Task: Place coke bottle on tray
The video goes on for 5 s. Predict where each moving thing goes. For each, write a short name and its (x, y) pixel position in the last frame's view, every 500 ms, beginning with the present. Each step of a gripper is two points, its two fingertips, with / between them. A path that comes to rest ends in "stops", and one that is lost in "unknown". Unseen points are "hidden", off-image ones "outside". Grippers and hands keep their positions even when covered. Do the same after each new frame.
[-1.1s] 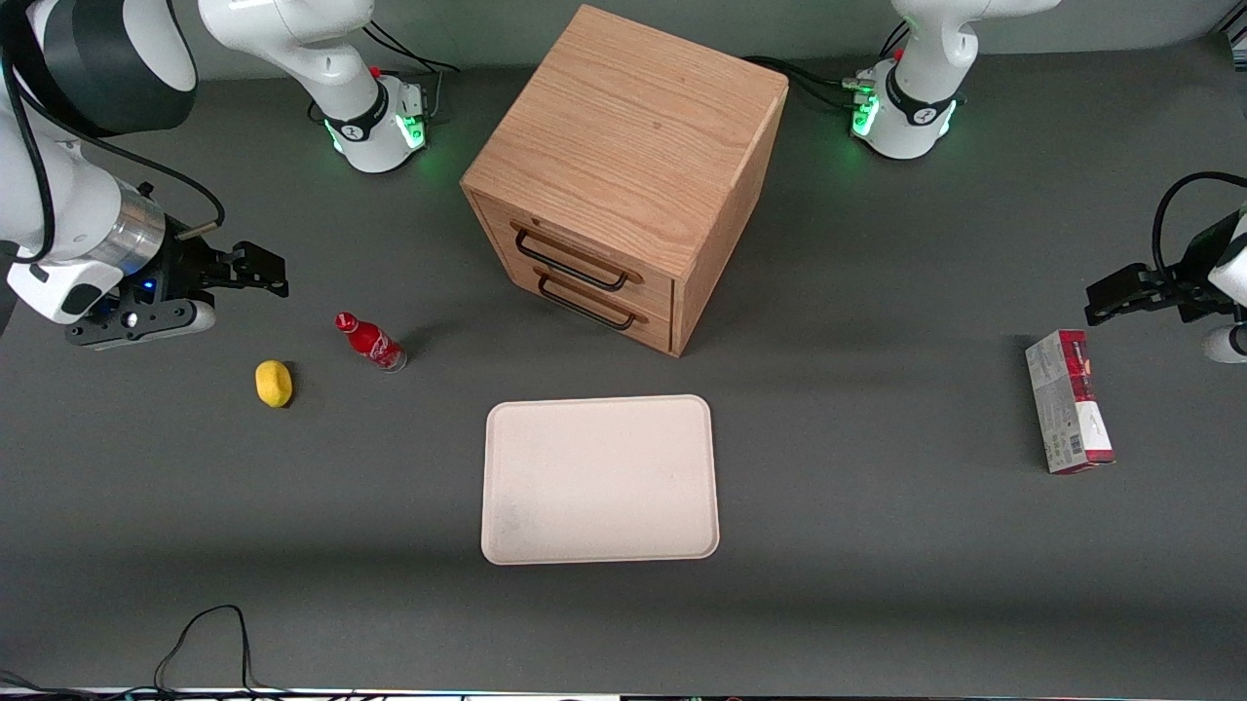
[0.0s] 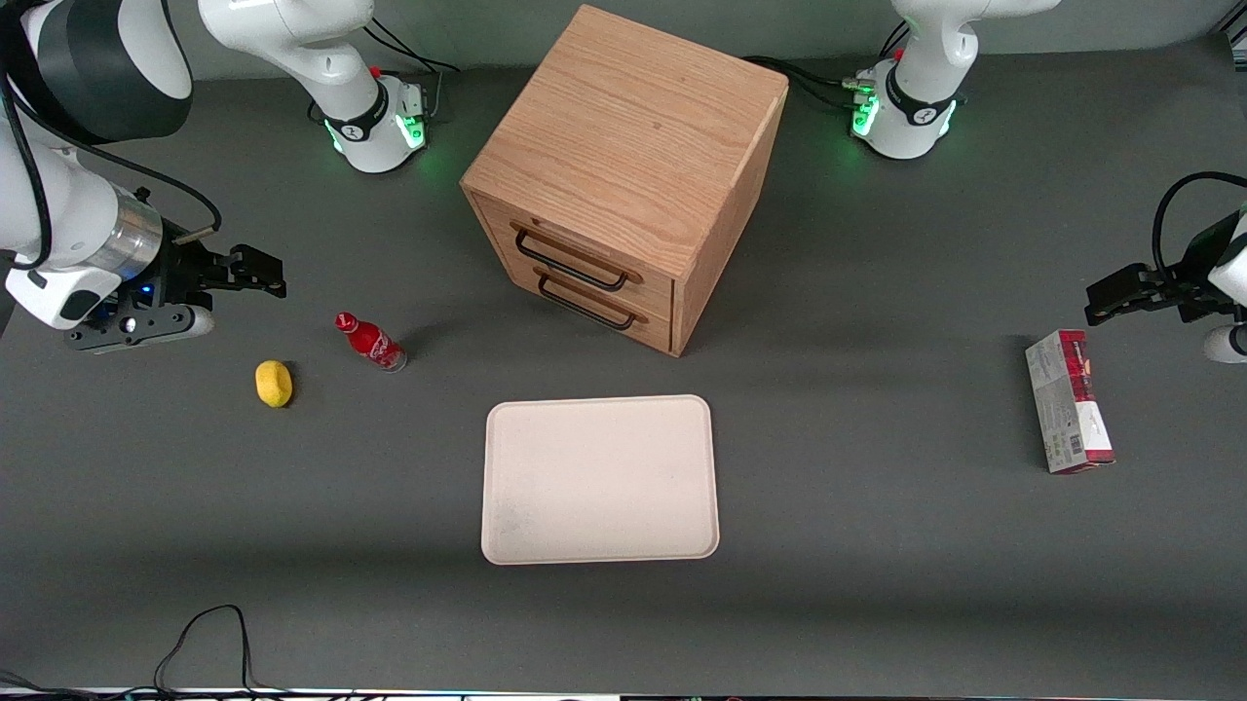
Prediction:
gripper: (214, 304)/(282, 291) (217, 303)/(285, 290) (227, 292)/(293, 279) (234, 271)/(299, 258) (260, 289)/(321, 276) (300, 314)/(356, 303) (324, 332)/(376, 322) (325, 335)/(378, 324) (338, 334)/(371, 328) (346, 334)/(364, 330) (312, 322)/(331, 318)

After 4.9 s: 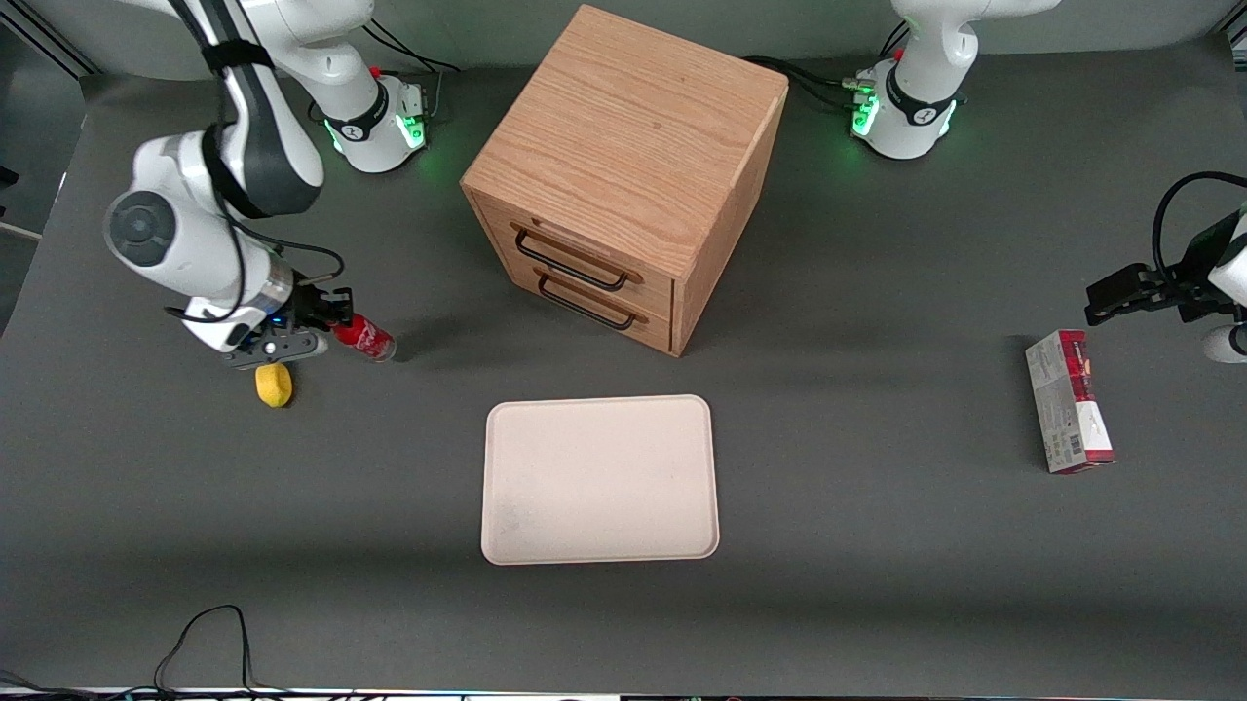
red coke bottle: (359, 335) (379, 379) (400, 422) (421, 466) (447, 484) (474, 502) (499, 520) stops
gripper: (328, 325)/(347, 322) (254, 317)/(276, 313) (278, 380)/(301, 379) (390, 464)/(411, 467) (454, 504)/(473, 509) (465, 507)/(484, 513) (452, 507)/(490, 519) (441, 505)/(496, 522) (434, 490)/(490, 507) (366, 428)/(429, 435) (242, 324)/(307, 313)

